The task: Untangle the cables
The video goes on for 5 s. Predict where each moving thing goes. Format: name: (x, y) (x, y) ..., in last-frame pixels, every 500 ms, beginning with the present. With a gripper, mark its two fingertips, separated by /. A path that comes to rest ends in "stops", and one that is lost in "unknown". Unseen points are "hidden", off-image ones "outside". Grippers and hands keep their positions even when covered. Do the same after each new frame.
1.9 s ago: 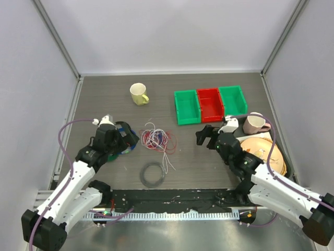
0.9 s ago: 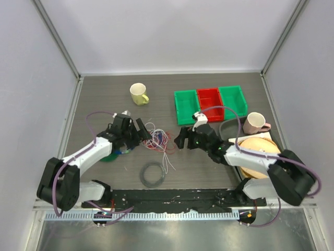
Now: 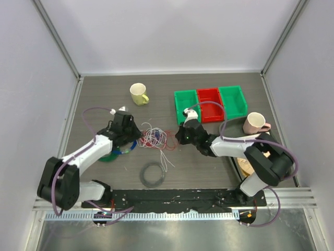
tangled cable bundle: (154, 139) (141, 134) (179, 143) (195, 147) (173, 144) (164, 145) (163, 147) (169, 139) (190, 136) (191, 139) (191, 139)
red cable: (162, 140) (160, 130) (190, 135) (192, 122) (178, 104) (180, 92) (191, 83) (218, 75) (207, 88) (201, 73) (203, 71)
red cable: (152, 139) (137, 133) (176, 142) (192, 144) (170, 141) (162, 141) (163, 141) (172, 136) (194, 134) (194, 136) (194, 136)
robot's left gripper: (142, 135)/(142, 135) (121, 129)/(121, 129) (114, 137)/(130, 128) (156, 127)/(169, 129) (174, 125)/(185, 132) (163, 139)/(175, 142) (146, 146)/(161, 147) (127, 154)/(144, 151) (154, 135)/(168, 138) (188, 121)/(201, 127) (200, 121)/(210, 125)
robot's right gripper: (177, 136)/(177, 136) (209, 119)/(209, 119) (229, 109)/(229, 109) (197, 87)/(197, 87) (185, 62)/(185, 62) (200, 39)/(200, 39) (230, 22)/(230, 22) (277, 1)/(278, 1) (206, 39)/(206, 39) (208, 11)/(209, 11) outside

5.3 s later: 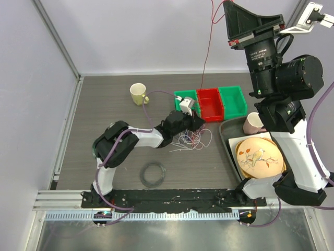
tangled cable bundle: (192, 139) (168, 148) (149, 154) (148, 154) (148, 153) stops
red cable: (205, 71) (200, 82) (198, 89) (194, 90) (185, 94) (182, 89) (175, 91) (169, 106) (180, 123) (185, 127) (181, 130)
red cable: (194, 136) (168, 144) (148, 149) (147, 149) (148, 147) stops
robot's left gripper: (204, 120)/(205, 121) (158, 140)/(159, 140) (134, 147)/(135, 147) (133, 148)/(149, 145) (161, 122)/(173, 132) (172, 126)/(179, 130) (172, 91)/(172, 92) (180, 75)/(180, 75) (198, 91)/(199, 91) (201, 98)/(201, 98) (199, 102)/(200, 102)
robot's right gripper: (225, 2)/(226, 2) (254, 25)/(254, 25) (283, 32)/(283, 32) (263, 23)/(263, 23) (213, 47)/(213, 47) (213, 44)/(213, 44) (204, 86)/(205, 86) (192, 108)/(192, 108) (189, 120)/(198, 114) (183, 123)/(191, 112) (176, 114)/(176, 114)

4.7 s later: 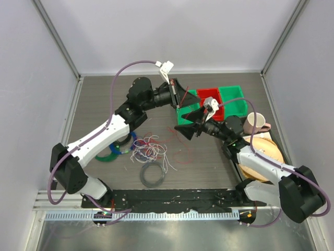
tangled cable bundle: (149, 151) (149, 151) (150, 152) (148, 154) (148, 151) (148, 143) stops
red cable: (180, 132) (181, 128) (198, 123) (208, 113) (223, 72) (231, 65) (235, 64) (234, 64) (230, 73) (233, 85) (235, 92)
red cable: (148, 145) (148, 145) (149, 149) (149, 149) (150, 145) (151, 136) stops
robot's left gripper: (201, 99)/(201, 99) (188, 100)/(197, 102) (137, 136)/(154, 133) (142, 149)/(147, 148) (145, 144)/(145, 143) (146, 135)/(146, 135) (147, 134)/(148, 134) (148, 134)/(148, 134) (148, 136)/(148, 136) stops
robot's right gripper: (176, 126)/(182, 115) (179, 111)/(179, 111) (205, 108)/(205, 108) (218, 97)/(218, 97) (230, 66)/(230, 66) (242, 55)/(242, 55) (244, 60)/(244, 60) (244, 47)/(244, 47) (238, 63)/(238, 63) (246, 79)/(246, 79) (255, 87)/(256, 87)

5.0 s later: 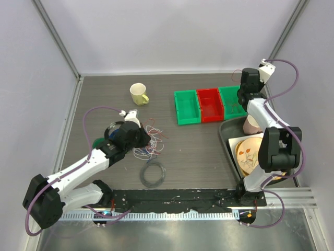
tangled cable bundle: (148, 143) (148, 144) (148, 144) (148, 144) (150, 144) (152, 146) (154, 149) (155, 147) (154, 147) (152, 148) (148, 149)
red cable: (235, 93) (231, 95) (229, 98) (232, 103) (232, 104) (232, 104) (232, 104) (232, 104) hidden (232, 104) (232, 104)
red cable: (152, 136) (152, 137) (152, 137) (152, 137) (154, 138) (156, 140) (158, 147) (160, 137) (165, 118) (192, 96) (197, 90)
robot's left gripper: (149, 137)/(149, 137) (148, 138)/(149, 138) (148, 139)/(148, 139) (149, 139)/(149, 139) (152, 140)/(152, 140) (155, 143)/(155, 143) (149, 142)/(160, 142) (148, 137)/(162, 138) (154, 144)/(167, 144) (150, 150)/(163, 149) (141, 152)/(156, 150)
robot's right gripper: (255, 87)/(255, 87) (234, 93)/(234, 94) (235, 101)/(235, 102) (233, 96)/(242, 103) (181, 116)/(193, 113) (164, 144)/(171, 140) (167, 141)/(167, 141) (167, 121)/(167, 121) (174, 87)/(174, 87) (243, 31)/(243, 31) (260, 23)/(260, 23)

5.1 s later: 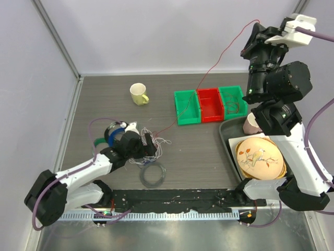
tangled cable bundle: (148, 149) (148, 149) (148, 149) (152, 144) (160, 137) (162, 137) stops
red cable: (197, 89) (187, 105) (185, 104) (175, 100) (166, 106) (165, 120) (163, 124) (164, 130) (162, 136) (162, 137) (165, 133)
robot's left gripper: (140, 151)/(156, 149) (157, 126)/(170, 133) (180, 122)/(188, 130) (178, 104)/(178, 104) (165, 61)/(165, 61) (174, 88)/(175, 88) (178, 97)/(178, 97) (175, 104)/(175, 105) (177, 114)/(177, 114) (178, 115)/(178, 115) (174, 110)/(176, 112)
robot's right gripper: (256, 24)/(257, 24) (217, 41)/(217, 41) (221, 37)/(221, 37) (222, 62)/(222, 62) (189, 121)/(199, 116) (178, 130)/(185, 118) (161, 120)/(168, 109) (177, 125)/(186, 114) (167, 132)/(174, 117) (153, 126)/(155, 113) (154, 115)/(154, 115)

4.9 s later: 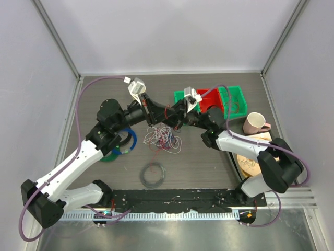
tangled cable bundle: (163, 139) (165, 136) (178, 137) (194, 141) (193, 144) (201, 146) (191, 144) (161, 144) (155, 145) stops
red cable: (163, 136) (185, 105) (187, 95) (188, 87) (187, 88) (188, 85) (202, 75) (237, 61) (245, 64) (237, 70) (251, 64)
robot's left gripper: (175, 111)/(175, 111) (139, 123)/(154, 123) (155, 132)/(170, 132) (182, 127)/(190, 130) (188, 128)/(196, 132) (200, 132)/(208, 136) (185, 140)/(185, 140) (146, 142)/(146, 141) (140, 141)/(140, 141) stops
robot's right gripper: (154, 116)/(154, 115) (183, 95)/(183, 95) (182, 84)/(182, 84) (178, 78)/(179, 78) (176, 79)/(176, 79) (175, 76)/(175, 76) (197, 68)/(197, 68) (239, 59)/(239, 59) (249, 58)/(249, 59) (249, 65)/(249, 65) (259, 58)/(259, 58)

